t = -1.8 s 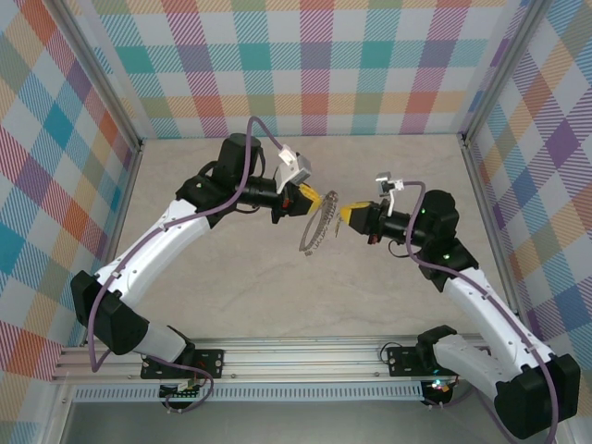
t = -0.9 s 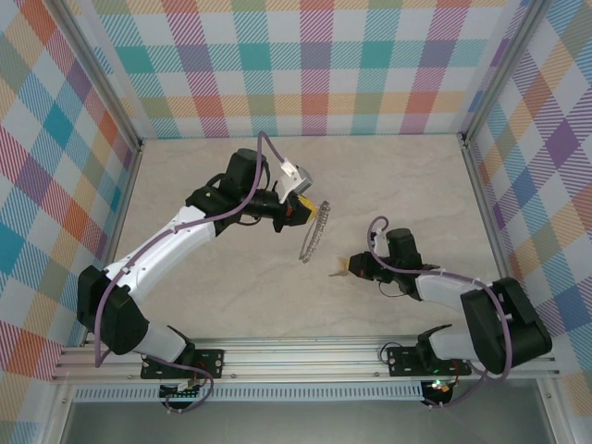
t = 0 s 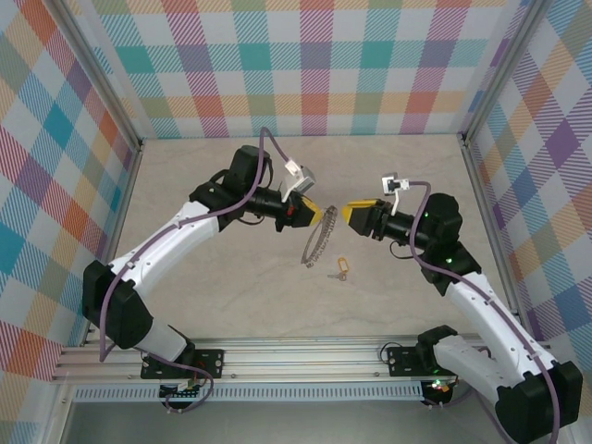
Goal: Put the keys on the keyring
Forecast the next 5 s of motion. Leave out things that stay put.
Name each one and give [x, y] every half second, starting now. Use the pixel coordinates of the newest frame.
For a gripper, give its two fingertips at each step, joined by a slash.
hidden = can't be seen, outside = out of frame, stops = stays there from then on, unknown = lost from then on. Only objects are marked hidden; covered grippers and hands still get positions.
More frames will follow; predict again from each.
robot's left gripper: [321, 217]/[321, 217] [325, 213]/[325, 213] [325, 212]/[325, 212] [325, 212]/[325, 212] [325, 213]/[325, 213] [311, 198]/[314, 207] [308, 198]/[309, 205] [319, 210]/[319, 215] [323, 213]/[323, 215] stops
robot's right gripper: [342, 210]/[348, 206] [338, 211]/[340, 207] [330, 211]/[331, 208] [328, 210]/[329, 208] [327, 210]/[327, 210] [326, 213]/[327, 212] [326, 210]/[326, 210] [325, 208]/[325, 208] [325, 208]/[325, 208] [327, 206]/[327, 205] [344, 206]/[346, 201]

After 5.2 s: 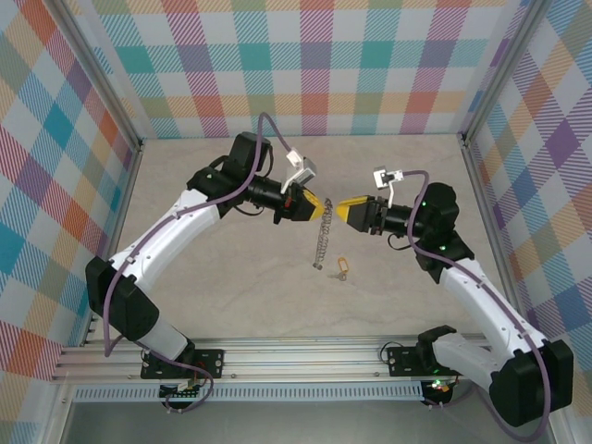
large metal keyring with small rings: [323, 234] [322, 234] [321, 233] [320, 230] [324, 215] [327, 209] [327, 209] [327, 208] [325, 209] [316, 215] [308, 221]
robot's left gripper: [323, 212]/[323, 212] [324, 212]/[324, 212] [323, 211]/[323, 212] [314, 196]/[315, 201] [310, 171]/[312, 177] [321, 180]/[322, 186] [326, 180]/[327, 187] [329, 181]/[330, 184] [330, 181]/[330, 181] [326, 184]/[326, 184] [304, 195]/[304, 195]
robot's right gripper: [337, 209]/[339, 206] [328, 211]/[329, 209] [326, 209]/[326, 208] [328, 202]/[328, 202] [333, 185]/[333, 185] [335, 178]/[336, 178] [335, 178]/[335, 177] [334, 178]/[334, 178] [333, 177]/[333, 177] [340, 184]/[346, 175] [351, 228]/[365, 233]

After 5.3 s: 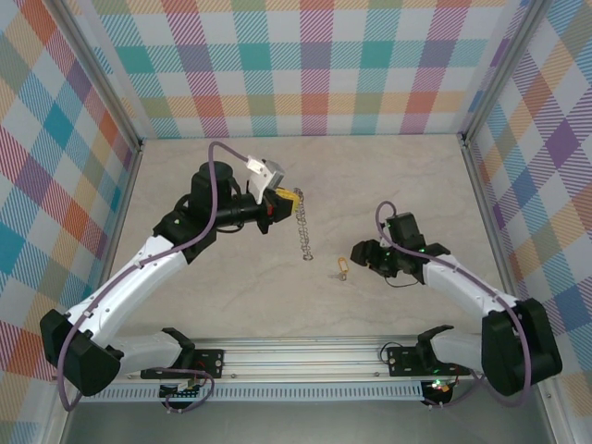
large metal keyring with small rings: [302, 225] [300, 225] [298, 227] [303, 228] [304, 230] [308, 231] [312, 231] [316, 231] [319, 231] stops
key with yellow tag: [341, 270] [341, 270] [341, 270] [341, 265] [335, 231] [333, 221] [331, 218] [330, 214] stops
robot's left gripper: [298, 200]/[299, 200] [298, 203]/[298, 203] [299, 204]/[299, 204] [300, 203]/[300, 204] [301, 206]/[301, 206] [306, 206]/[306, 206] [316, 205]/[316, 205] [322, 205]/[322, 205] stops
robot's right gripper: [352, 257]/[365, 263] [344, 269]/[357, 274] [342, 270]/[349, 272] [345, 270]/[346, 270] [338, 228]/[338, 228] [340, 207]/[341, 207] [336, 205]/[336, 205] [332, 205]/[332, 204] [329, 201]/[329, 200] [328, 196]/[328, 196] [333, 197]/[333, 196]

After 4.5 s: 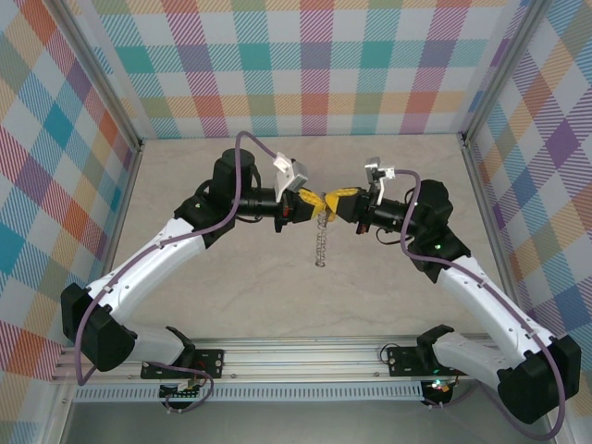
large metal keyring with small rings: [321, 230] [321, 230] [322, 228] [323, 222] [324, 215] [326, 212] stops
key with yellow tag: [330, 209] [330, 210] [327, 213] [328, 206] [329, 196] [330, 192] [331, 192] stops
robot's left gripper: [323, 206]/[323, 207] [324, 205]/[324, 206] [323, 204]/[323, 204] [321, 199]/[321, 199] [323, 187]/[323, 187] [331, 184]/[331, 184] stops
robot's right gripper: [328, 196]/[328, 196] [332, 197]/[333, 196] [332, 202]/[333, 201] [326, 207]/[328, 203] [344, 193]/[348, 189] [346, 174]/[347, 170] [338, 180]/[338, 177] [334, 183]/[334, 182] stops

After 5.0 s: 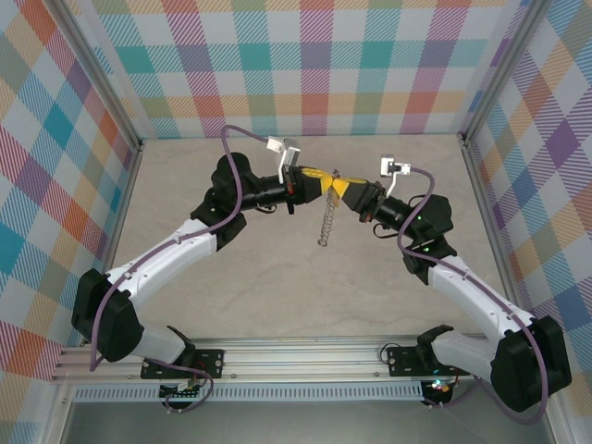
large metal keyring with small rings: [328, 209] [327, 216] [325, 218] [324, 220] [326, 220] [327, 219] [325, 216] [325, 215] [337, 203] [328, 210] [327, 211]
robot's left gripper: [332, 180]/[332, 180] [329, 176]/[333, 182] [318, 171]/[325, 180] [315, 173]/[319, 185] [321, 183]/[323, 190] [325, 185]/[326, 190] [327, 186]/[327, 188] [330, 187]/[330, 187] [331, 180]/[331, 180] [328, 178]/[328, 178] [327, 176]/[327, 176]
robot's right gripper: [335, 182]/[335, 182] [336, 190]/[336, 190] [343, 192]/[343, 192] [337, 191]/[337, 191] [333, 194]/[334, 194] [333, 191]/[333, 191] [333, 190]/[333, 190] [332, 190]/[334, 187] [353, 178]/[376, 171] [348, 197]/[362, 191] [330, 208]/[341, 198]

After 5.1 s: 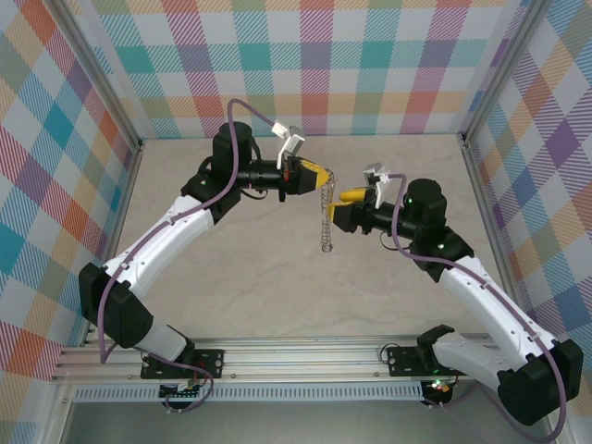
robot's right gripper: [328, 206]/[340, 196] [327, 193]/[336, 187] [328, 195]/[329, 194] [321, 206]/[321, 206] [335, 198]/[342, 191] [333, 184]/[337, 180] [332, 182]/[333, 180] [332, 184]/[332, 184] [333, 199]/[333, 199] [345, 191]/[349, 186] [338, 183]/[341, 179]

